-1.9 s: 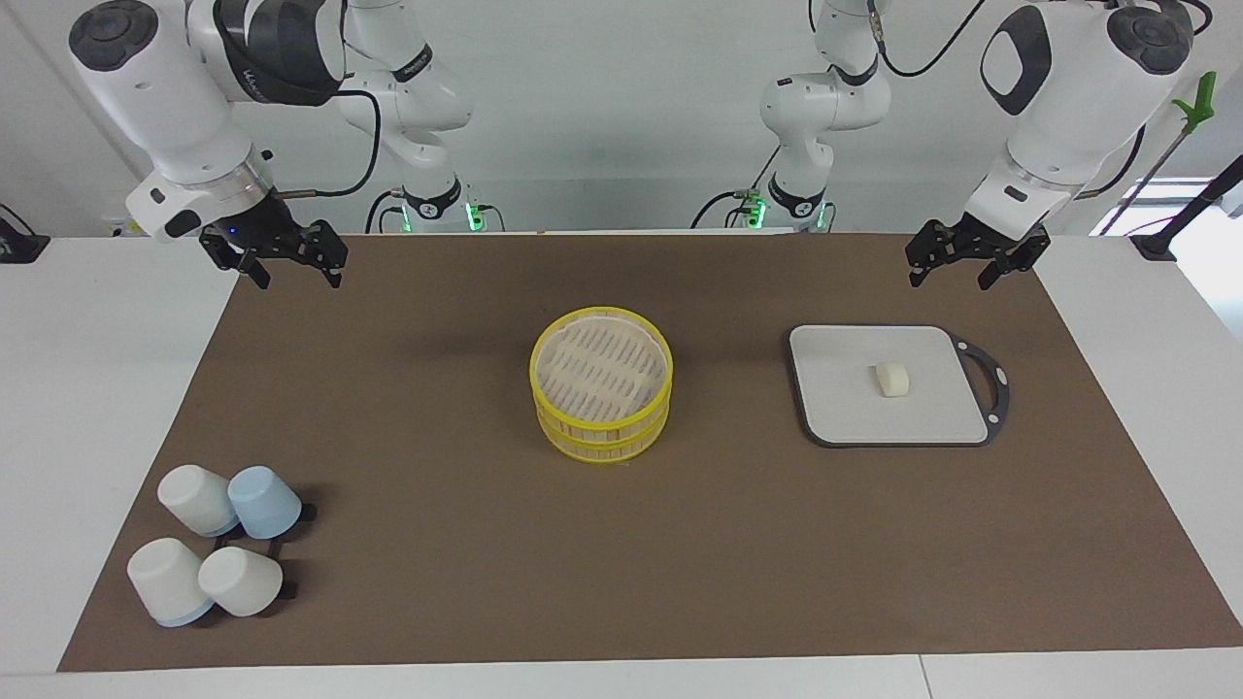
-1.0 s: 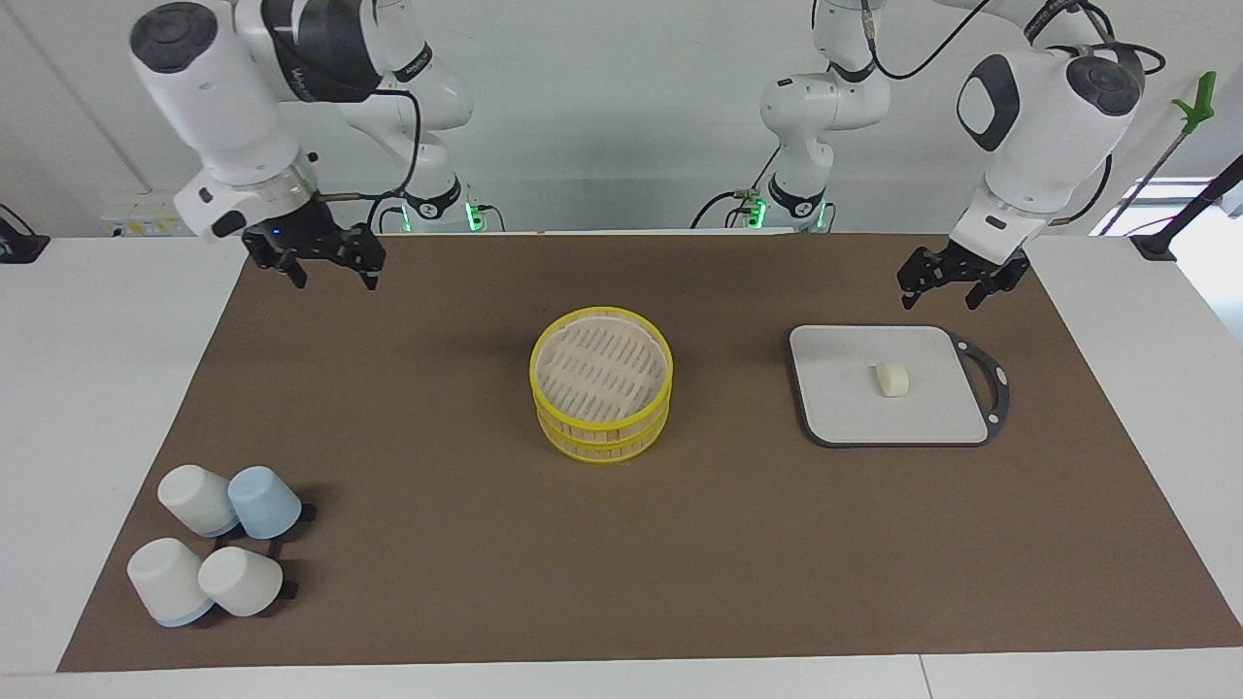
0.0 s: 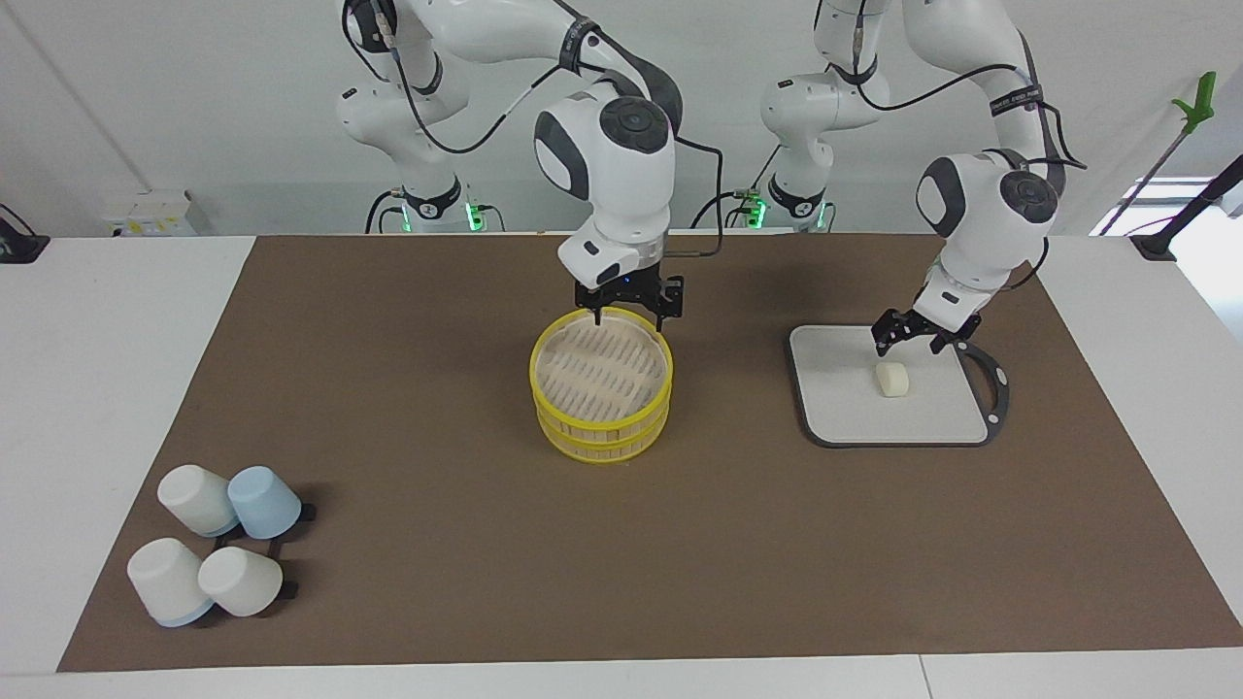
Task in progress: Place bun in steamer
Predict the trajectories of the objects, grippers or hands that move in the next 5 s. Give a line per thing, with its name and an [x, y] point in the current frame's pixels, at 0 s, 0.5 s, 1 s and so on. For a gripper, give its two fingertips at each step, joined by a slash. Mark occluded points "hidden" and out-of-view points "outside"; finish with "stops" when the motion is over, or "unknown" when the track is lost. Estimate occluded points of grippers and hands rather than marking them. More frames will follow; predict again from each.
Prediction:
yellow-rimmed steamer lid: [602, 375] [602, 375] [602, 375] [600, 374] [561, 362] [416, 372] [317, 394] [298, 395] [297, 394] [299, 396] [333, 398]
small white bun: [891, 379] [891, 379] [891, 379] [892, 379] [893, 379] [895, 375] [774, 373] [660, 388] [611, 392] stops
robot's left gripper: [883, 354]/[933, 352] [876, 371]/[922, 368] [876, 375]/[922, 372] [873, 381]/[913, 379] [879, 383]/[903, 382] [887, 379]/[907, 376] [765, 380]/[785, 372] [636, 393]/[657, 385] [596, 397]/[617, 390] [591, 397]/[623, 386] [665, 393]/[713, 366]
robot's right gripper: [601, 324]/[657, 330] [640, 334]/[691, 339] [639, 347]/[685, 351] [661, 356]/[670, 357] [637, 356]/[643, 357] [497, 360]/[503, 360] [395, 381]/[401, 381] [379, 380]/[386, 380] [379, 376]/[386, 376] [380, 377]/[386, 376] [403, 380]/[409, 380]

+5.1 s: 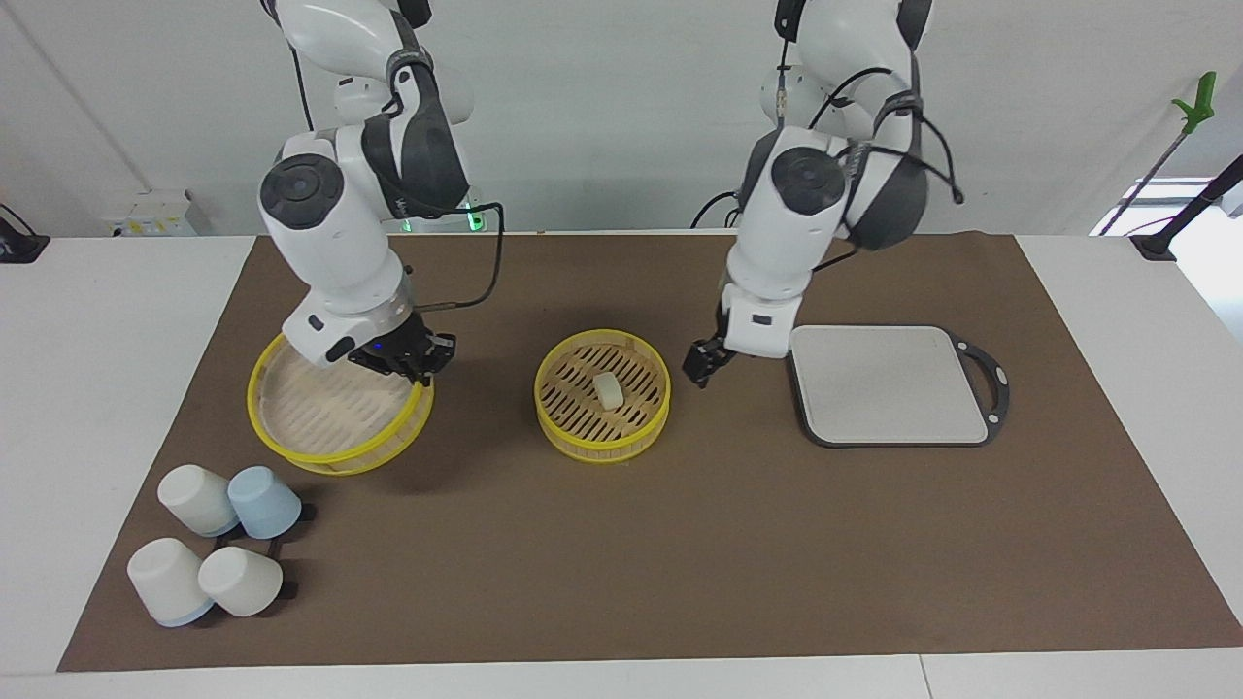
yellow-rimmed steamer lid: [340, 398] [474, 362] [566, 344] [583, 365] [602, 367] stops
robot's left gripper: [698, 385]/[745, 356] [879, 325]/[930, 306] [927, 280]/[979, 270] [934, 272]/[990, 267] [921, 281]/[981, 278] stops
robot's right gripper: [418, 382]/[425, 382] [563, 356]/[570, 356] [637, 343]/[643, 343] [651, 367]/[657, 367] [666, 369]/[671, 370] [672, 372]/[678, 372] [673, 376]/[679, 376] [667, 379]/[673, 380] [666, 379]/[674, 380] [625, 365]/[678, 370] [433, 330]/[503, 327]

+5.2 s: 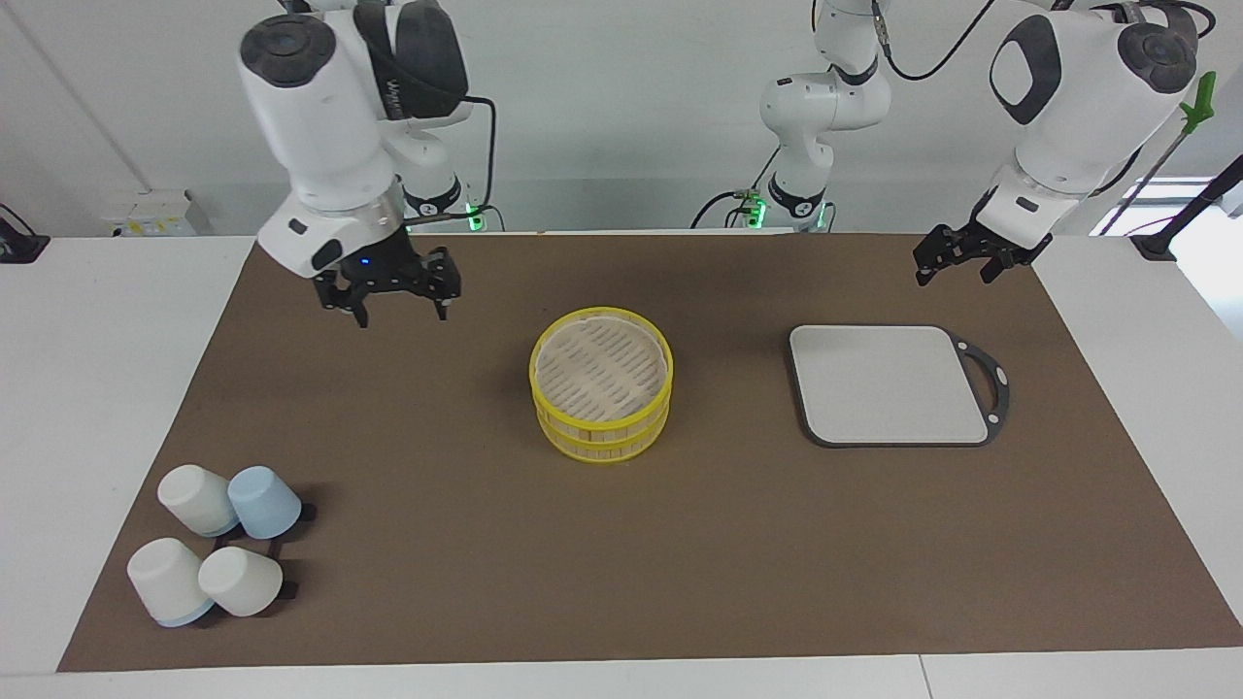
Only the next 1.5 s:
robot's right gripper: [367, 322]/[439, 316] [273, 309]/[343, 306] [269, 298]/[338, 296] [263, 296]/[333, 294]

